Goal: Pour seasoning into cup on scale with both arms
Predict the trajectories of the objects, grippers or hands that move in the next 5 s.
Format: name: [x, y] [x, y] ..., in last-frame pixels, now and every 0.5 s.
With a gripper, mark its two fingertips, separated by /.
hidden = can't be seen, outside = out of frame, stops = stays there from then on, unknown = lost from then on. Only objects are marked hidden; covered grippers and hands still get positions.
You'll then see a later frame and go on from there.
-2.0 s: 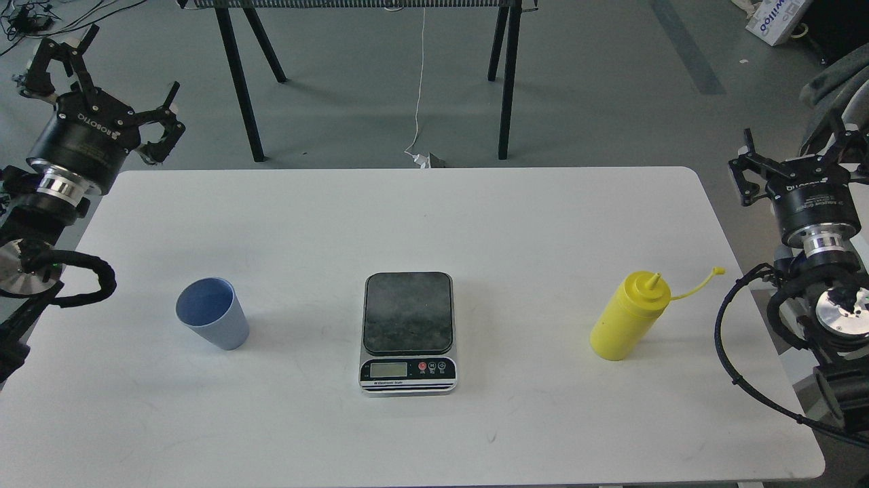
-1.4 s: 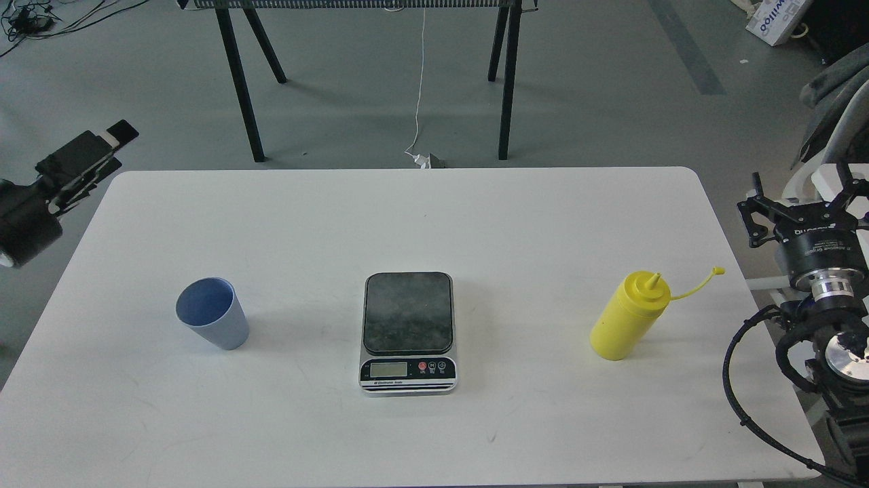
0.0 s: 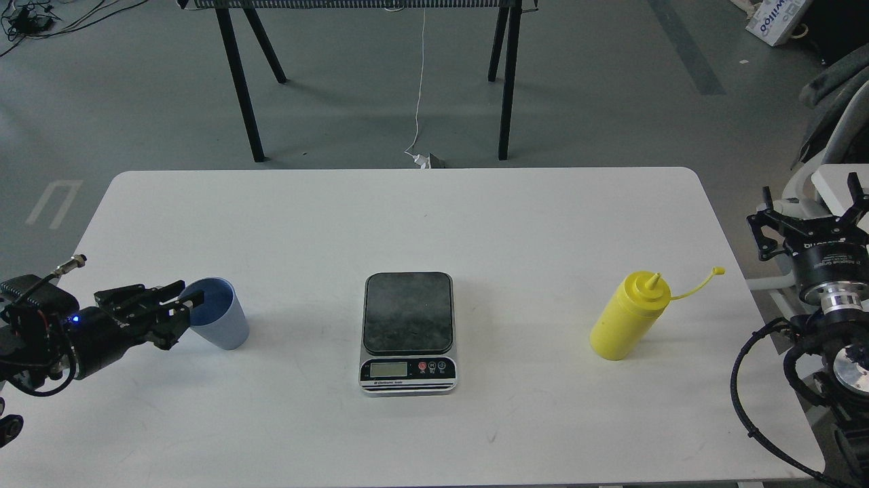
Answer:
blue plastic cup: [213, 313] [217, 313] [222, 306] [264, 251] [338, 235] [389, 276] [399, 285] stops
robot's left gripper: [204, 298]/[194, 292] [201, 286]/[197, 284] [201, 287]/[201, 287] [226, 225]/[226, 225] [363, 206]/[363, 206] [396, 257]/[394, 253] [410, 268]/[391, 240] [417, 173]/[378, 147] outside/[269, 2] [167, 8]/[233, 56] [164, 9]/[230, 57]
robot's right gripper: [854, 176]/[774, 187] [855, 178]/[775, 189] [859, 182]/[779, 194] outside/[792, 199] outside/[820, 206] outside/[822, 209] outside/[822, 209] outside/[825, 212] [867, 241]/[786, 254] [748, 343]/[682, 358] [697, 318]/[634, 334]

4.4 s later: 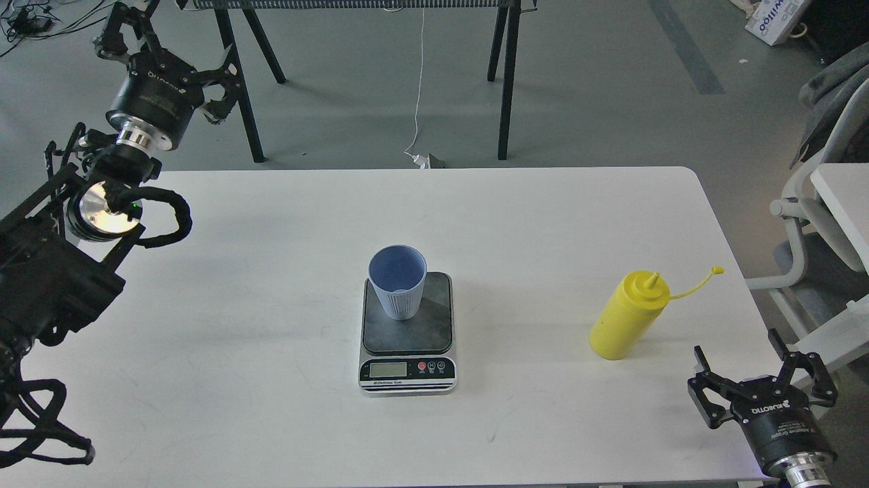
yellow squeeze bottle: [630, 316] [630, 316] [627, 302] [626, 300] [630, 296] [631, 278] [641, 181] [543, 135] [425, 152] [381, 165] [385, 158]
robot's left gripper: [166, 1]/[232, 49] [165, 11]/[231, 58] [164, 8]/[230, 57] [165, 7]/[230, 56] [152, 3]/[218, 53] [148, 1]/[216, 51] outside/[205, 38] outside/[205, 34] outside/[208, 34] outside/[200, 31] outside/[194, 28]
robot's right gripper: [771, 333]/[702, 347] [702, 324]/[639, 341] [684, 303]/[624, 320] [657, 296]/[599, 313] [661, 277]/[608, 292] [640, 261]/[612, 269] [669, 151]/[642, 168] [524, 101]/[517, 123] [386, 159]/[400, 167] [345, 179]/[362, 174] [354, 196]/[369, 186]

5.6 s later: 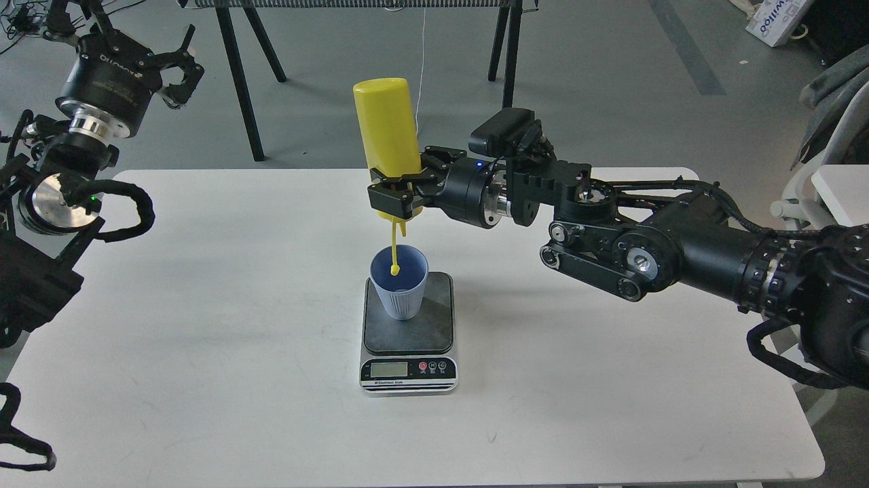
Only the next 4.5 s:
yellow squeeze bottle: [390, 150] [534, 98] [622, 153] [634, 230] [631, 287] [630, 298] [646, 306] stops
robot's left gripper: outside/[190, 27] outside/[190, 26] outside/[194, 33] outside/[201, 38] outside/[205, 33] outside/[204, 33] outside/[202, 32] outside/[201, 30] outside/[202, 32] outside/[203, 46]
robot's right gripper: [367, 176]/[382, 166] [514, 81]/[522, 92] [623, 124]/[609, 145] [638, 206]/[614, 217] [643, 264]/[613, 273] [655, 282]/[602, 298] [673, 302]/[615, 317] [728, 325]/[664, 339] [846, 239]/[770, 266] outside/[791, 84]

